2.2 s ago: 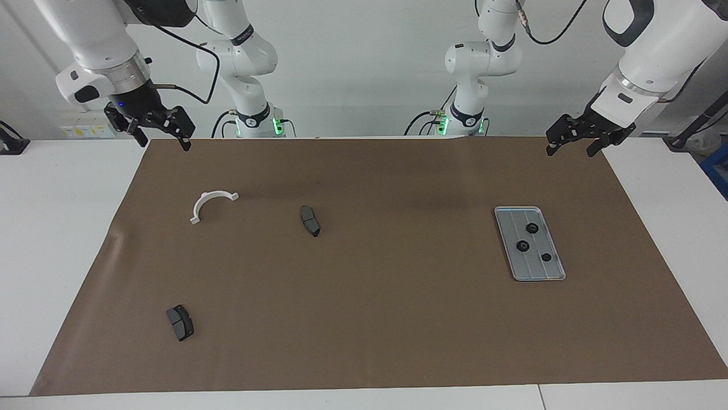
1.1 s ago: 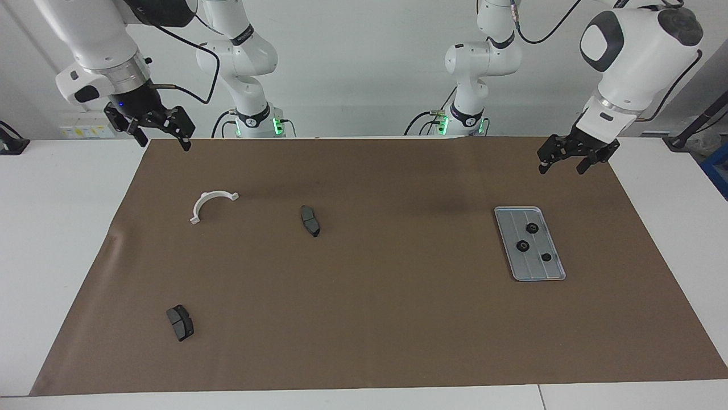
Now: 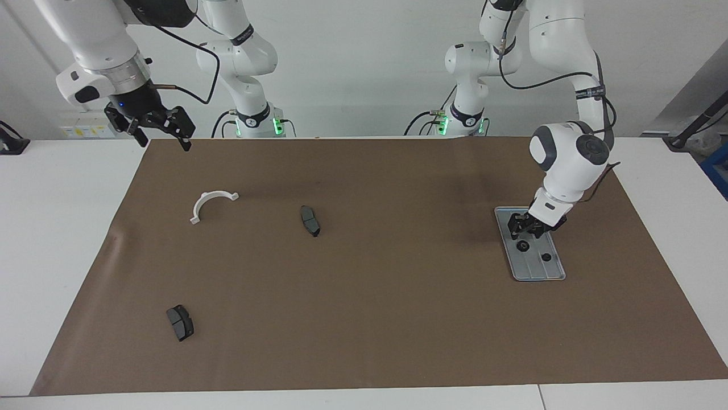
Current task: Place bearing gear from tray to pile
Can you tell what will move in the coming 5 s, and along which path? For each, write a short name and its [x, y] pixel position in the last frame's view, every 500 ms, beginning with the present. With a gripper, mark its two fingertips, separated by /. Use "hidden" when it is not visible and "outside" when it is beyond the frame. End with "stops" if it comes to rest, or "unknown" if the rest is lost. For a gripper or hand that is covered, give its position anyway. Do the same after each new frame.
black bearing gear: [522, 246] [522, 246] [522, 246] [502, 244] [454, 240] [410, 230] [374, 228] [367, 230] stops
robot's left gripper: [515, 238]/[538, 237] [515, 245]/[534, 244] [517, 247]/[530, 246] [521, 248]/[532, 247] [449, 242]/[460, 240] [374, 225]/[384, 222] [358, 231]/[377, 227] [420, 243]/[448, 232] [526, 244]/[553, 236] [545, 248]/[567, 242] [544, 256]/[563, 252]
robot's right gripper: [146, 144]/[186, 148] [146, 144]/[186, 148] [146, 144]/[186, 148] [146, 144]/[186, 148] [145, 142]/[185, 145] [155, 162]/[195, 165] [190, 193]/[228, 193] [245, 222]/[280, 223] [324, 218]/[356, 220] [352, 223]/[383, 223] [354, 229]/[383, 229]

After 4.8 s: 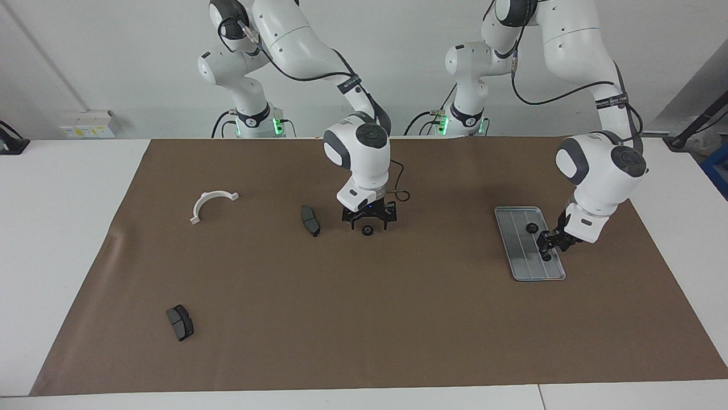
black bearing gear: [367, 230] [367, 230] [367, 230] [346, 232] [288, 240] [230, 252] [206, 263] stops
small black bearing gear: [546, 257] [546, 257] [546, 257] [544, 257] [544, 257] [530, 260] [457, 253] [396, 236] [355, 220] stops
robot's left gripper: [544, 254]/[564, 249] [543, 260]/[560, 256] [544, 261]/[558, 257] [542, 261]/[554, 258] [545, 260]/[552, 259] [544, 263]/[551, 262] [451, 258]/[458, 255] [371, 225]/[378, 224] [350, 221]/[362, 220] [400, 238]/[424, 231] [506, 238]/[528, 232]
robot's right gripper: [354, 228]/[384, 228] [354, 230]/[382, 230] [363, 232]/[375, 232] [355, 235]/[366, 235] [280, 240]/[293, 241] [207, 254]/[220, 254] [201, 265]/[213, 266] [191, 267]/[216, 268] [198, 255]/[233, 255] [234, 235]/[269, 235] [309, 212]/[342, 212]

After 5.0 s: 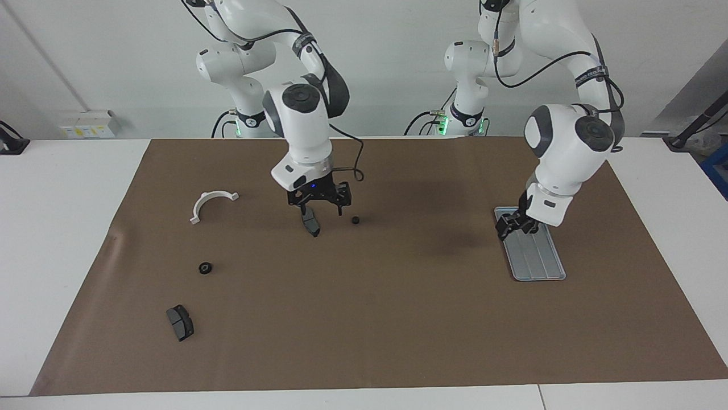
small black bearing gear: [355, 220] [355, 220] [355, 220] [355, 220] [355, 220] [354, 220] [340, 227] [287, 250] [250, 282] [242, 297] [243, 298]
black bearing gear: [531, 228] [531, 228] [531, 228] [531, 228] [531, 228] [531, 228] [529, 228] [527, 231] [444, 225] [381, 230] [371, 235]
robot's left gripper: [502, 239]/[524, 232] [527, 229]/[548, 225] [523, 225]/[542, 221] [522, 226]/[540, 223] [524, 231]/[541, 228] [525, 232]/[539, 229] [528, 232]/[538, 230] [510, 240]/[520, 237] [420, 230]/[430, 228] [369, 233]/[379, 231] [360, 238]/[386, 234]
robot's right gripper: [305, 214]/[338, 214] [341, 211]/[371, 211] [345, 221]/[373, 221] [345, 220]/[367, 220] [346, 219]/[364, 219] [352, 219]/[359, 219] [328, 228]/[335, 229] [245, 265]/[252, 266] [236, 289]/[243, 290] [239, 292]/[247, 293] [225, 280]/[257, 283]

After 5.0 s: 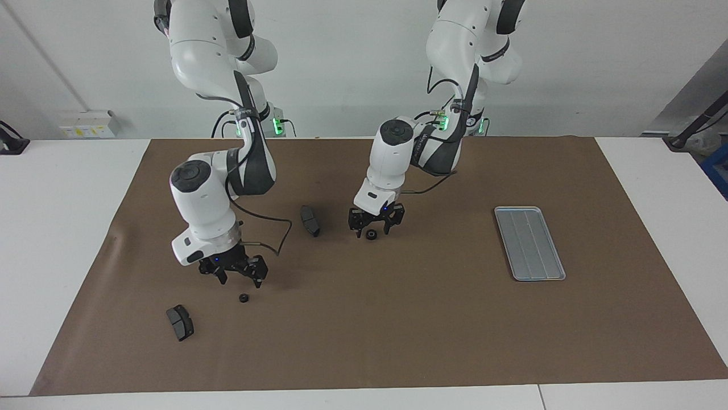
black bearing gear: [371, 235] [371, 235] [371, 235] [371, 235] [371, 235] [371, 235] [371, 235] [362, 232] [301, 230] [247, 235] [236, 237]
robot's left gripper: [360, 237]/[384, 234] [457, 230]/[489, 222] [544, 190]/[577, 188] [548, 163]/[585, 161] [542, 174]/[579, 173] [546, 167]/[583, 166] [552, 162]/[590, 161] stops
robot's right gripper: [226, 282]/[257, 285] [256, 243]/[291, 244] [329, 226]/[363, 226] [358, 233]/[388, 233] [357, 234]/[387, 234] [358, 235]/[383, 235] [366, 235]/[377, 235] [365, 235]/[376, 235] [293, 227]/[306, 228] [236, 236]/[248, 236] [226, 239]/[238, 239]

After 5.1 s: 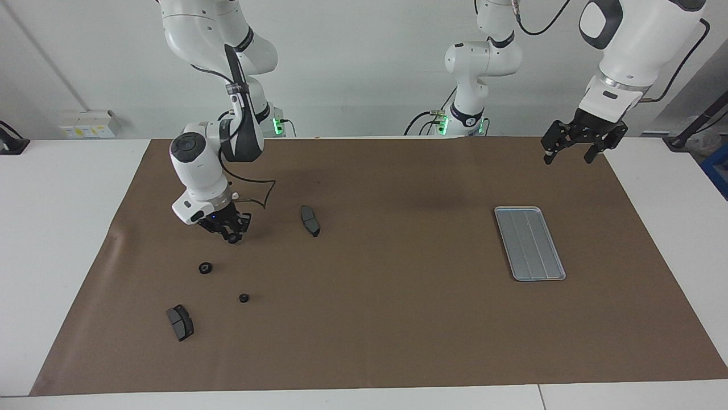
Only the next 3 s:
robot's right gripper: [227, 238]/[239, 238] [230, 237]/[245, 236] [214, 237]/[247, 237] [184, 204]/[221, 204] [155, 164]/[196, 166] [152, 152]/[193, 154] [152, 152]/[193, 154]

